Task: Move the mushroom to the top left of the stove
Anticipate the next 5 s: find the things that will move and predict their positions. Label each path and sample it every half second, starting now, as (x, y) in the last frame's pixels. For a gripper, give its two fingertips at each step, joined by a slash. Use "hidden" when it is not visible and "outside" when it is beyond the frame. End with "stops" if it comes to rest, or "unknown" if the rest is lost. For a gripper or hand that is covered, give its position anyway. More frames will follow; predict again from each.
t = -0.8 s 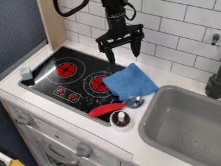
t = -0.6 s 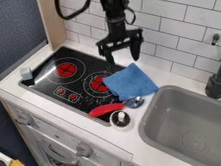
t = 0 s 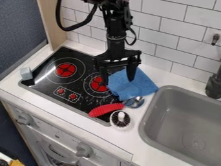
white and dark toy mushroom: (121, 120) (121, 120) (121, 120) (123, 120) (122, 120) (112, 107) (94, 84) (77, 61) (70, 56) (66, 55) (65, 56)
black robot gripper: (106, 85)/(131, 81) (108, 105)/(136, 103) (110, 120)/(136, 119) (117, 124)/(133, 125) (119, 125)/(129, 126) (109, 112)/(117, 112) (92, 87)/(99, 87) (76, 63)/(81, 62) (68, 56)/(73, 56) (63, 57)/(73, 54) (58, 53)/(74, 47)

